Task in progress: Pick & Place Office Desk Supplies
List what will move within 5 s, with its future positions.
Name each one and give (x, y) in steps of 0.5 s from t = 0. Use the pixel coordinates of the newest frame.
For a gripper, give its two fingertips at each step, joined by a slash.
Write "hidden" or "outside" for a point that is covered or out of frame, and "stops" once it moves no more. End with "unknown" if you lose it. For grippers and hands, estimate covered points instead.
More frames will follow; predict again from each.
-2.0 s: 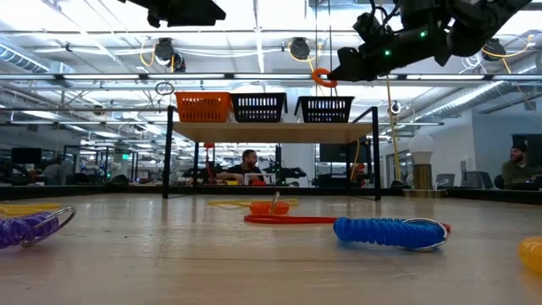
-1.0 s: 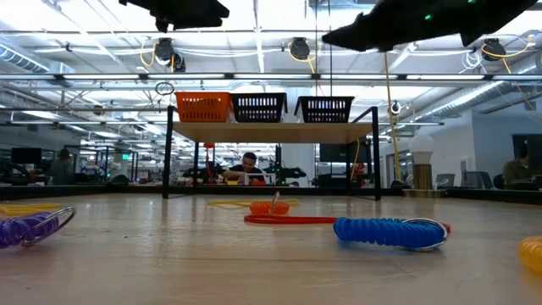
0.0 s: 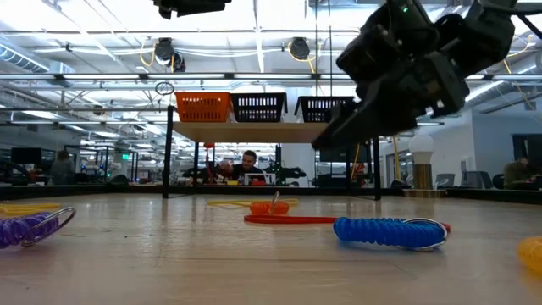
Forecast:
orange coil keychain: (269, 208) (269, 208) (269, 208) (269, 208) (268, 208) (266, 205) (272, 156) (290, 52) (317, 55) (319, 85) (318, 117)
robot's left gripper: (226, 5)/outside (226, 5)/outside (225, 10)/(231, 3) (225, 10)/(231, 3) (225, 9)/(231, 2) (225, 10)/(231, 3) (225, 12)/(231, 5) (225, 13)/(231, 4) (225, 13)/(231, 5) (224, 17)/(230, 10) (224, 19)/(230, 12)
robot's right gripper: (334, 131)/(320, 137) (303, 156)/(290, 159) (305, 177)/(292, 177) (304, 177)/(291, 174) (296, 180)/(285, 175) (279, 196)/(274, 192) (271, 143)/(271, 143) (301, 26)/(301, 26) (325, 35)/(325, 35) (325, 61)/(326, 61) (316, 63)/(325, 60)

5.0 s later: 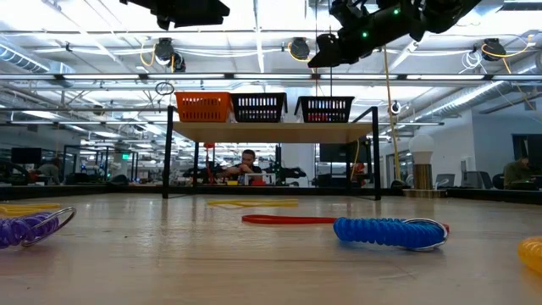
blue coil keychain: (390, 232) (390, 232) (390, 232) (390, 232) (390, 232) (383, 233) (353, 235) (322, 236) (298, 238) stops
robot's left gripper: (224, 19)/(230, 12) (224, 18)/(229, 12) (224, 17)/(230, 11) (225, 14)/(230, 7) (225, 15)/(231, 3) (224, 5)/outside (223, 0)/outside (222, 4)/outside stops
robot's right gripper: (316, 62)/(324, 60) (309, 33)/(302, 44) (390, 54)/(362, 78) (409, 150)/(372, 169) (430, 142)/(381, 161) (420, 148)/(372, 160) (409, 160)/(359, 163) (392, 221)/(351, 217) (355, 194)/(351, 194) (369, 187)/(335, 178) (378, 189)/(324, 176)

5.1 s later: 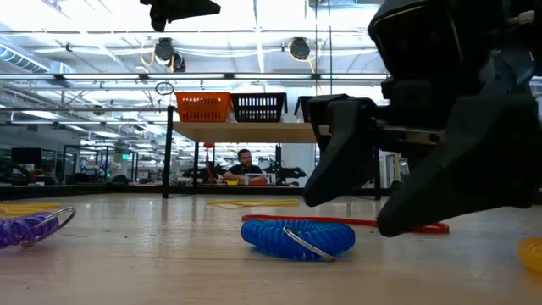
blue coil keychain: (298, 238) (298, 238) (298, 238) (229, 241) (188, 238) (252, 131) (307, 44) (332, 55) (330, 96) (330, 116) (330, 116)
robot's left gripper: (222, 7)/outside (222, 7)/outside (222, 7)/outside (222, 7)/outside (220, 14)/outside (220, 15)/outside (219, 21)/(224, 2) (218, 24)/(223, 6) (219, 27)/(225, 12) (219, 30)/(225, 14) (222, 22)/(227, 5)
robot's right gripper: (373, 186)/(322, 175) (368, 180)/(314, 175) (368, 181)/(315, 175) (323, 228)/(271, 210) (266, 263)/(262, 260) (264, 112)/(263, 112) (306, 23)/(307, 23) (329, 52)/(330, 51) (323, 62)/(326, 61) (311, 41)/(318, 41) outside/(365, 19)

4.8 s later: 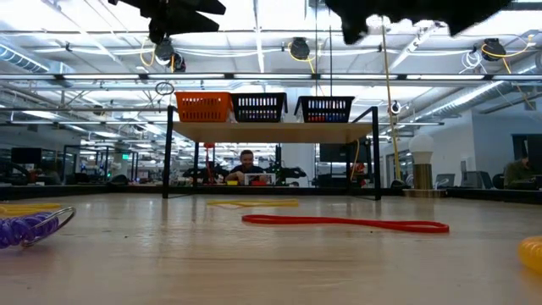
yellow coil keychain: (535, 254) (535, 254) (535, 254) (533, 253) (521, 249) (472, 169) (389, 16) (331, 36) (327, 63) hidden hidden
robot's left gripper: (220, 26)/(225, 11) outside (231, 48)/(229, 25) (239, 41)/(239, 19) (241, 36)/(241, 13) (241, 36)/(241, 12) (240, 38)/(241, 12) (240, 38)/(241, 12) (240, 38)/(240, 13) (237, 45)/(238, 19) (238, 24)/outside
robot's right gripper: outside/(326, 6) (457, 17)/(414, 42) (524, 74)/(446, 102) outside/(471, 198) (520, 243)/(464, 237) (434, 174)/(432, 174) outside (347, 1)/(347, 1) (330, 54)/(330, 54) (325, 59)/(331, 59) (332, 17)/(319, 38)

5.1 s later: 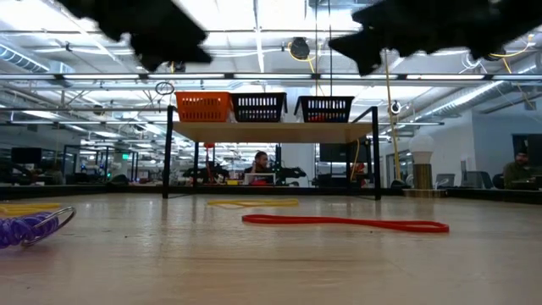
purple coil keychain: (27, 229) (27, 229) (27, 229) (29, 229) (45, 227) (137, 164) (247, 86) (316, 45) (317, 52) (319, 49) (330, 79)
robot's left gripper: (215, 51)/(209, 29) (103, 137)/(83, 112) (43, 212)/outside (51, 227)/(17, 219) (57, 246)/(47, 247) (249, 91)/(249, 91) (298, 13)/(298, 13) (313, 39)/(313, 39) (311, 48)/(311, 48) (314, 42)/(318, 43) (312, 41)/(322, 42)
robot's right gripper: (347, 24)/(331, 45) (381, 80)/(360, 93) (368, 104)/(352, 113) (368, 103)/(352, 112) (368, 103)/(352, 112) (368, 103)/(352, 113) (374, 122)/(357, 131) stops

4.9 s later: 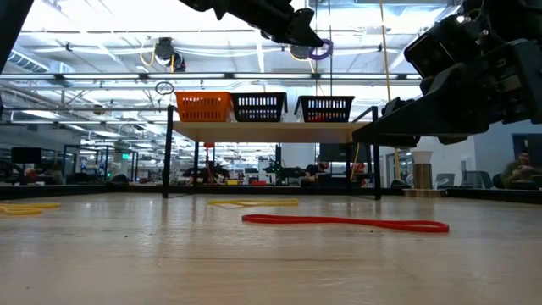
purple coil keychain: (321, 49) (364, 199) (368, 200) (368, 200) (368, 200) (364, 193) (358, 181) (351, 150) (343, 88) (338, 62) (336, 90)
robot's left gripper: (311, 42)/(320, 43) (302, 49)/(314, 49) outside outside outside outside outside outside outside outside outside
robot's right gripper: (373, 120)/(357, 129) (373, 120)/(357, 129) (365, 125)/(355, 128) (376, 137)/(370, 130) (386, 192)/(377, 182) (391, 197)/(384, 194) (381, 194)/(380, 194) (345, 105)/(345, 105) (346, 33)/(346, 33) (333, 55)/(333, 55) (328, 68)/(336, 69)

